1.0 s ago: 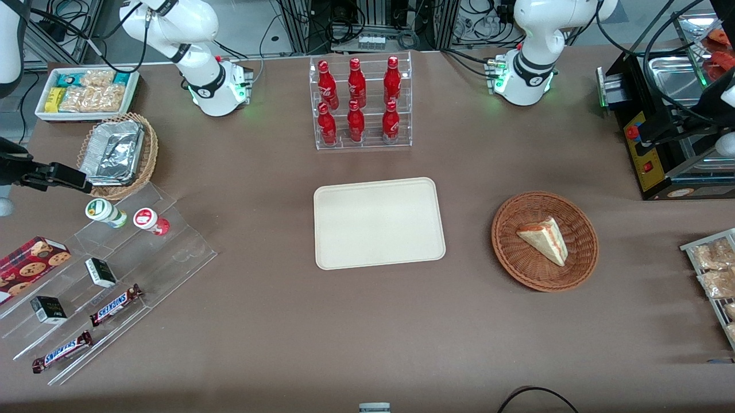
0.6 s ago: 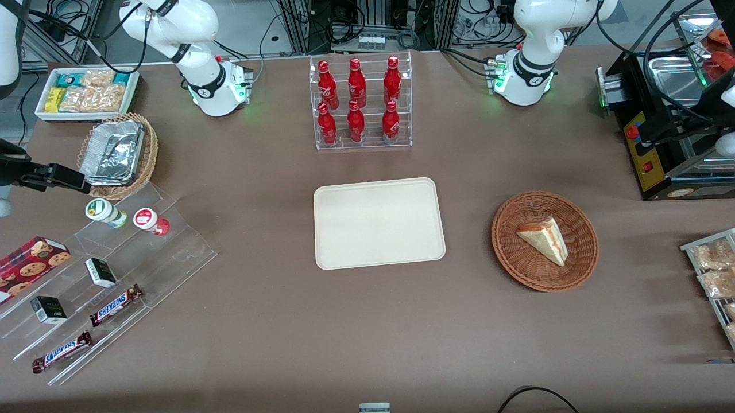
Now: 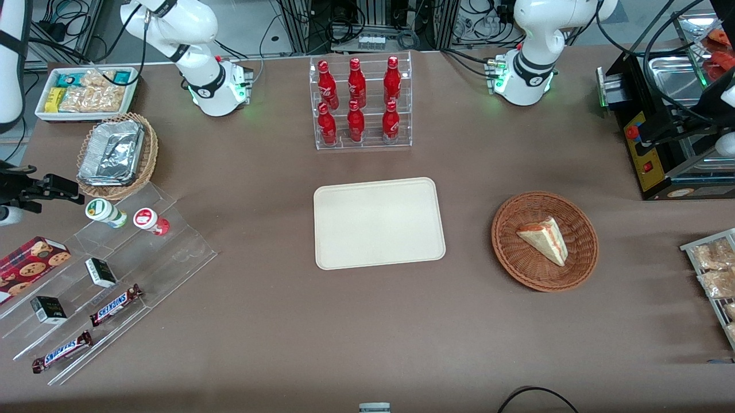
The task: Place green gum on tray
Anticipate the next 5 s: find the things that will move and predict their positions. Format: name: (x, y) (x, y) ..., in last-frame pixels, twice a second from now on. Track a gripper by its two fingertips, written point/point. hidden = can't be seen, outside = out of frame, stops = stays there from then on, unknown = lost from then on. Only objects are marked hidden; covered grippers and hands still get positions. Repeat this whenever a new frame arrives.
green and white gum bottle: (106, 212) (106, 212) (106, 212) (106, 212) (106, 212) (106, 212) (106, 212) (105, 212) (100, 198) (151, 184) (245, 184)
black robot gripper: (84, 201)/(79, 187) (93, 205)/(90, 189) (97, 209)/(99, 193) (101, 212)/(108, 197) (104, 215)/(115, 200) (104, 215)/(114, 200) (103, 215)/(114, 201) (101, 215)/(112, 201) (95, 201)/(105, 185) (144, 186)/(155, 170) (242, 187)/(254, 168)

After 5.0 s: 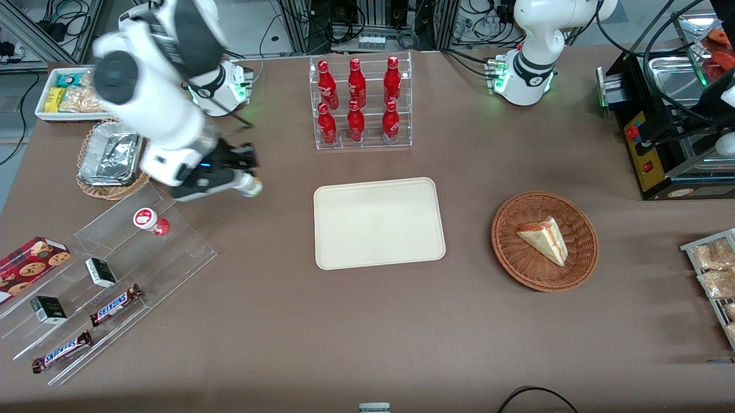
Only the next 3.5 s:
green and white gum bottle: (245, 184) (329, 201) (363, 209) hidden hidden hidden hidden (372, 206)
black robot gripper: (242, 187)/(254, 168) (327, 206)/(341, 191) (362, 213)/(376, 201) (368, 212)/(381, 200) (369, 212)/(382, 200) (341, 207)/(351, 194) (302, 199)/(308, 185) (263, 192)/(265, 176)

